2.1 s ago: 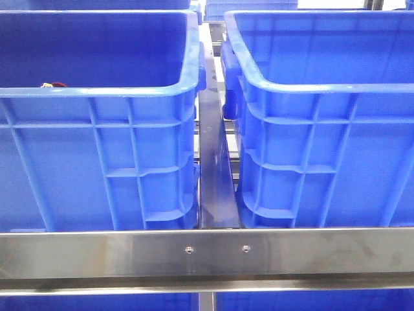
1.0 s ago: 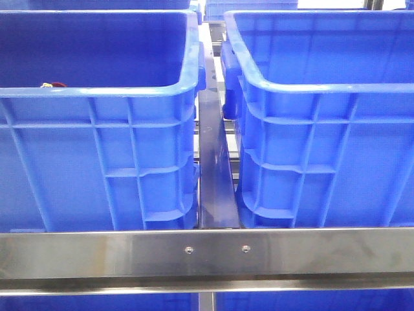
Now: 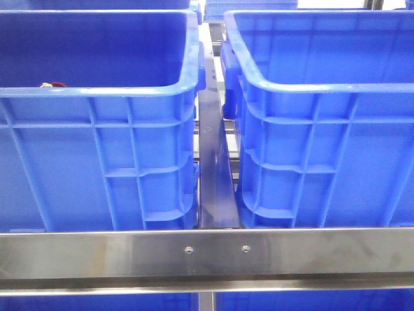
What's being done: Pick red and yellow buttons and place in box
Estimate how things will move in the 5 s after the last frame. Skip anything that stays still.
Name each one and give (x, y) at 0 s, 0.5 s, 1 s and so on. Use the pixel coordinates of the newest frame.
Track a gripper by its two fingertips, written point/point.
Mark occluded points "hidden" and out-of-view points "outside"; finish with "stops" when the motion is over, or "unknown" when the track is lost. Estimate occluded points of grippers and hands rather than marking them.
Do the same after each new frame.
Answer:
red push button: (48, 93) (48, 93) (48, 93) hidden hidden (50, 80) (53, 18) hidden hidden hidden hidden
left gripper: outside (0, 19)/(26, 24) (1, 43)/(43, 48) (5, 81)/(57, 84) (12, 112)/(55, 112) (23, 106)/(38, 106) (23, 42)/(41, 43) outside outside outside outside

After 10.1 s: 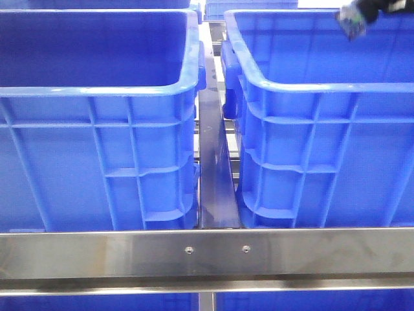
red push button: (360, 14) (343, 80) (338, 91) (339, 91) hidden hidden hidden hidden hidden hidden hidden
right gripper: (364, 0)/(378, 11) (338, 65)/(350, 82) (331, 79)/(344, 96) (332, 79)/(346, 95) (333, 73)/(355, 101) (335, 56)/(362, 91) (339, 33)/(366, 69) (342, 16)/(369, 51) outside outside outside

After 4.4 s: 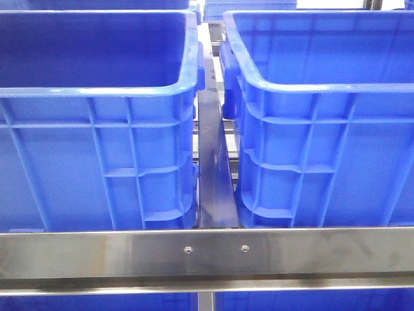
left gripper: outside outside outside outside outside outside outside (0, 110)/(0, 111) outside (0, 124)/(0, 126) (0, 129)/(0, 131)

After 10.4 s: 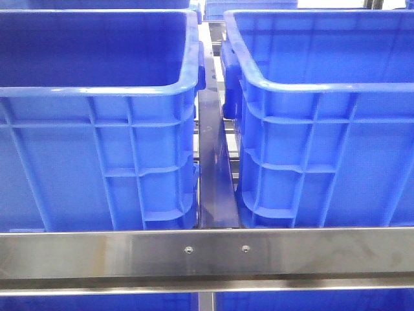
yellow push button: hidden hidden hidden (371, 41) (353, 70) (340, 90) (350, 91) (361, 90) (371, 95) hidden hidden
right gripper: outside outside outside (358, 21)/(375, 41) (342, 53)/(358, 73) (331, 75)/(347, 95) (341, 76)/(357, 96) (351, 76)/(367, 95) (353, 72)/(380, 104) (360, 76)/(388, 108) (369, 82)/(400, 111)

